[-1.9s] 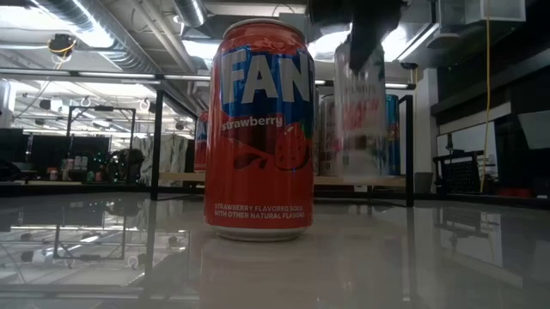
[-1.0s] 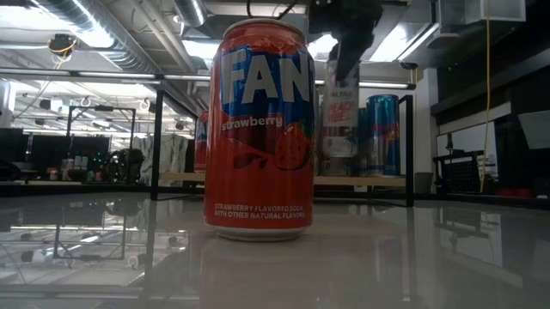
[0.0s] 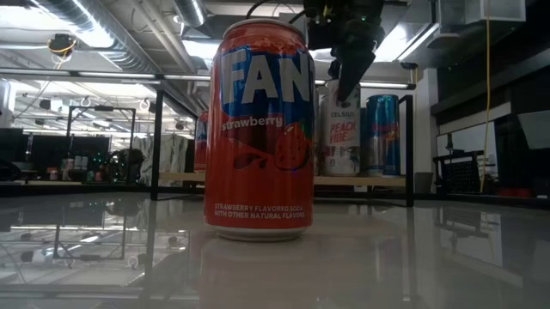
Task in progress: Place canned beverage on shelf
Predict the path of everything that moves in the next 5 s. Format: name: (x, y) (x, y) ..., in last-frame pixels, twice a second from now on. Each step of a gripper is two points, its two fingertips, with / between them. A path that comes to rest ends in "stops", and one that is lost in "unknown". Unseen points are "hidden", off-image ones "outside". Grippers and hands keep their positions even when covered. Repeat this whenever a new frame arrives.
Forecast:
right gripper: (341, 101)/(341, 106) (341, 102)/(341, 106) (341, 102)/(341, 106) (340, 103)/(340, 106) (341, 103)/(341, 106) (341, 103)/(341, 106) (343, 102)/(342, 105) (343, 103)/(338, 106) (343, 89)/(336, 91) (344, 74)/(339, 73) (346, 54)/(343, 52)

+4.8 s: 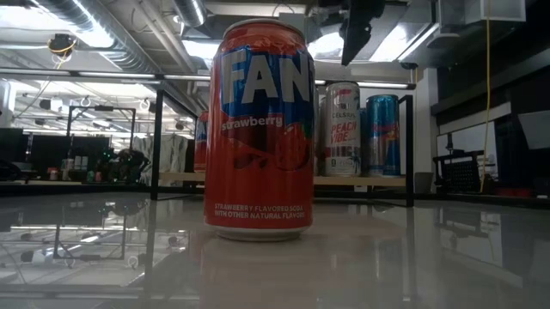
red strawberry Fanta can: (260, 131) (260, 131) (260, 131) (260, 131) (260, 131) (260, 131) (261, 131) (261, 131) (263, 129) (267, 125) (269, 122)
left gripper: outside outside outside (279, 0)/(249, 36) (284, 0)/(251, 41) (296, 16)/(234, 64) (304, 42)/(240, 82) (312, 68)/(247, 100) (308, 60)/(250, 92) (297, 29)/(252, 67) (286, 15)/(253, 54)
right gripper: (345, 65)/(341, 62) (347, 48)/(344, 47) outside outside outside outside outside outside outside outside outside

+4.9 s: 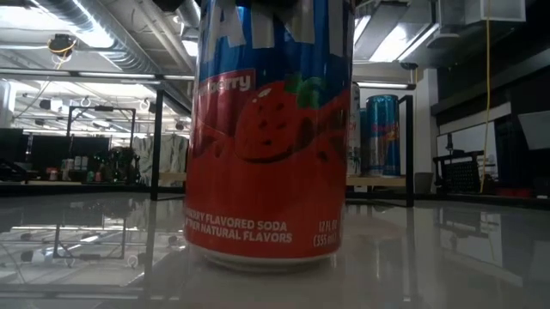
left gripper: (288, 5)/(253, 47) (281, 52)/(253, 83) (279, 12)/(247, 45) outside outside outside outside outside outside outside outside
right gripper: outside outside outside outside outside outside outside outside (489, 40)/(455, 13) (484, 57)/(449, 22) (476, 86)/(438, 37)

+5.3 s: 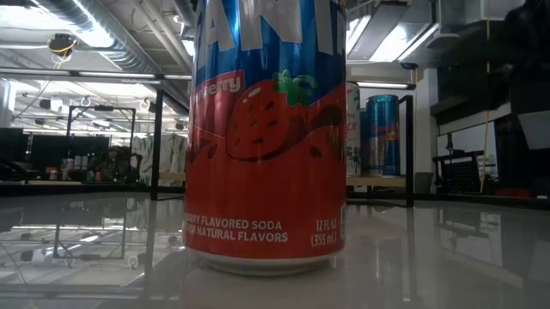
left gripper: (275, 0)/(236, 34) (275, 0)/(236, 36) (275, 0)/(236, 39) (275, 0)/(236, 39) (275, 0)/(238, 40) (275, 0)/(239, 40) (276, 0)/(242, 42) (279, 0)/(245, 43) (279, 0)/(245, 43) (279, 0)/(245, 44) (281, 13)/(247, 54)
right gripper: (471, 103)/(431, 46) (454, 107)/(429, 51) (437, 112)/(426, 57) (437, 107)/(425, 55) (437, 107)/(425, 55) (437, 107)/(425, 55) (437, 107)/(425, 55) (437, 107)/(425, 55) (437, 107)/(425, 55) (473, 101)/(450, 66) (528, 93)/(487, 82)

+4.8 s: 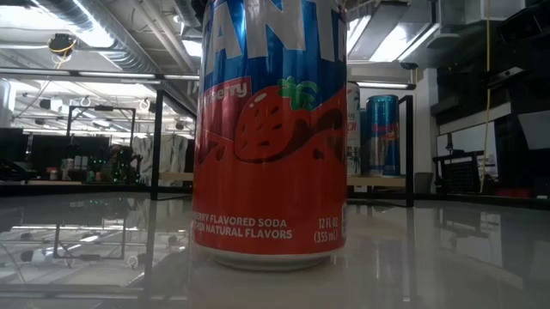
red strawberry Fanta can: (272, 123) (272, 123) (272, 123) (288, 76) (316, 15) (330, 5) (280, 20) (227, 69) (208, 108) (207, 130) (208, 136)
left gripper: (279, 0)/(245, 45) (284, 33)/(249, 69) (284, 15)/(249, 56) outside outside outside outside (210, 61)/(196, 69) (212, 84)/(198, 90) (213, 111)/(198, 113) (215, 118)/(200, 120)

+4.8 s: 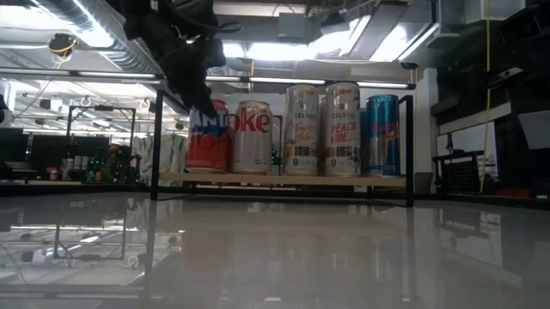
left gripper: (215, 118)/(200, 119) (214, 119)/(199, 121) (214, 119)/(199, 121) (214, 119)/(199, 121) (211, 118)/(198, 120) (211, 119)/(198, 120) (211, 119)/(198, 121) (211, 119)/(198, 121) (213, 106)/(198, 107) (209, 80)/(190, 78) (190, 51)/(170, 48)

